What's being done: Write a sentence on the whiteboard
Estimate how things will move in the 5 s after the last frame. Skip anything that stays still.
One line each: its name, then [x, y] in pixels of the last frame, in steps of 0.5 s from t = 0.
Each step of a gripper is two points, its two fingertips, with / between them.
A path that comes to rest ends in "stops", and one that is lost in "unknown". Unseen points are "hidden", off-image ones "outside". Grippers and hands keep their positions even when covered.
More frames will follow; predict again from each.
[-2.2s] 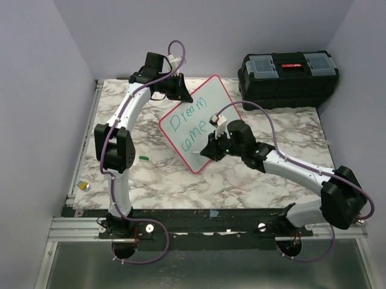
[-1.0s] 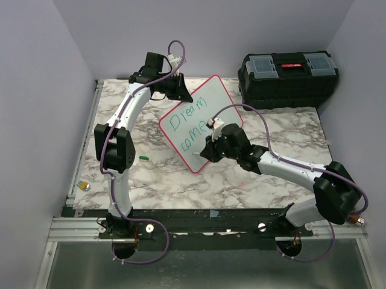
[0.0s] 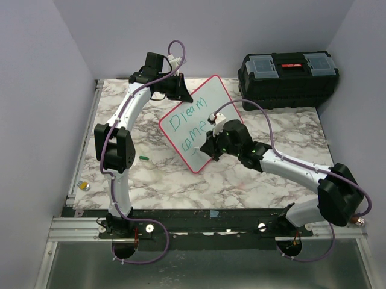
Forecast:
white marker pen: [204, 150] [204, 152] [207, 157] [209, 158] [209, 150] [209, 144] [209, 145] [210, 148] [212, 153] [212, 152] [210, 148]
robot's right gripper: [201, 148]/[202, 147] [199, 148]/[200, 147] [204, 155]/[204, 155] [206, 155]/[207, 155] [206, 147]/[207, 147] [207, 140]/[208, 140] [206, 143]/[207, 143] [206, 144]/[207, 144] [209, 151]/[210, 150] [209, 150]/[210, 150] [207, 145]/[208, 145]

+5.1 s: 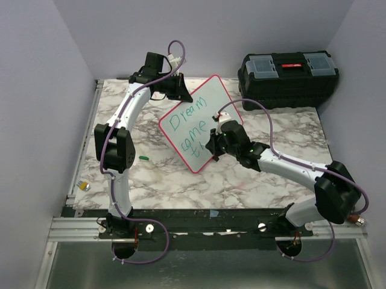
white marker pen: [209, 148] [210, 146] [211, 143] [212, 142] [213, 146] [216, 151] [216, 144] [214, 138] [216, 141] [219, 146] [218, 145]
robot's right gripper: [207, 145]/[208, 144] [209, 143]/[210, 142] [210, 140]/[211, 139] [211, 140]/[212, 140] [211, 143]/[212, 142] [215, 148]/[216, 148] [215, 141]/[216, 140] [212, 134]/[214, 134] [215, 140]/[216, 140] [218, 143]/[219, 143] [216, 140]/[217, 140]

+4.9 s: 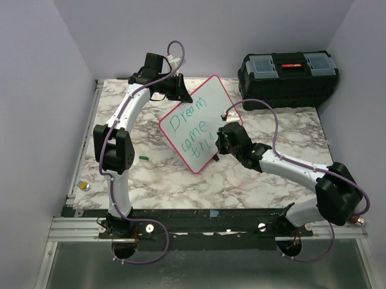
white marker pen: [218, 145] [218, 145] [217, 146] [217, 149] [216, 151] [216, 150] [217, 141] [220, 139] [221, 138] [223, 135] [224, 133]
robot's right gripper: [217, 142]/[218, 142] [215, 140]/[216, 140] [215, 143]/[216, 143] [215, 147]/[216, 147] [214, 148]/[215, 148] [214, 149]/[215, 148] [215, 138]/[216, 138] [220, 135]/[221, 135] [220, 135]/[221, 135] [222, 134]/[223, 134] [221, 130]/[222, 130]

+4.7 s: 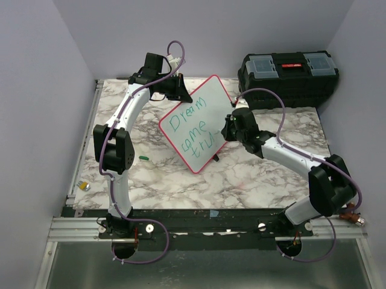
red-framed whiteboard: [202, 123] [202, 123] [202, 123] [202, 123] [202, 123] [202, 123] [201, 124] [205, 126] [207, 126] [208, 128] [212, 133]
white marker pen: [224, 134] [223, 132] [221, 135] [223, 139] [227, 140] [231, 127] [236, 114] [240, 117] [241, 119] stops
robot's left gripper: [191, 100]/[192, 100] [191, 100]/[192, 100] [191, 100]/[192, 100] [191, 100]/[192, 100] [191, 100]/[192, 100] [191, 100]/[191, 100] [190, 101]/[191, 101] [195, 104]/[196, 104] [198, 103]/[198, 103] [198, 106]/[199, 106] [198, 111]/[202, 111]
robot's right gripper: [223, 131]/[224, 131] [220, 130]/[221, 130] [218, 133]/[219, 133] [220, 137]/[221, 137] [225, 138]/[226, 138] [228, 114]/[229, 114] [234, 111]/[235, 111] [239, 112]/[240, 112] [240, 115]/[241, 115] stops

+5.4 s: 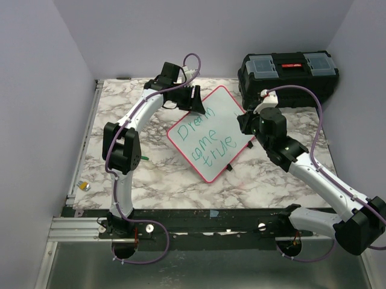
white marker pen: [242, 120] [242, 120] [242, 120] [240, 121] [239, 122] [239, 122] [238, 122] [237, 123] [233, 126] stops
robot's left gripper: [197, 111]/[205, 112] [192, 104]/[205, 105] [167, 111]/[183, 110] [134, 146]/[152, 135] [130, 159]/[138, 146] [136, 162]/[141, 153] [141, 158]/[143, 153] [143, 158]/[145, 155] [124, 150]/[132, 147] [122, 154]/[141, 154] [131, 162]/[151, 164]
robot's right gripper: [240, 116]/[241, 116] [240, 116]/[241, 116] [240, 116]/[241, 116] [237, 118]/[238, 118] [236, 118]/[237, 118] [236, 118]/[237, 118] [236, 118]/[237, 118] [234, 120]/[235, 120] [230, 122]/[231, 122] [228, 126]/[229, 125] [229, 125]/[230, 125]

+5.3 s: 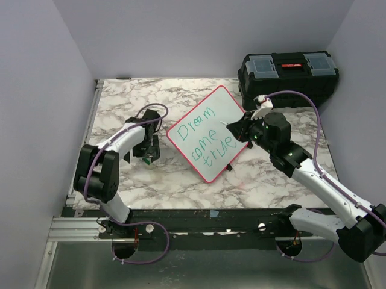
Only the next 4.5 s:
green marker cap: [146, 161] [146, 161] [154, 158] [159, 157] stops
robot's left gripper: [130, 162]/[151, 161] [119, 162]/[140, 159] [131, 158]/[151, 158] [132, 154]/[154, 152] [153, 155]/[160, 151] [155, 155]/[160, 152] [155, 155]/[159, 152] [160, 155]/[164, 153] [150, 152]/[154, 150] [144, 158]/[148, 157]

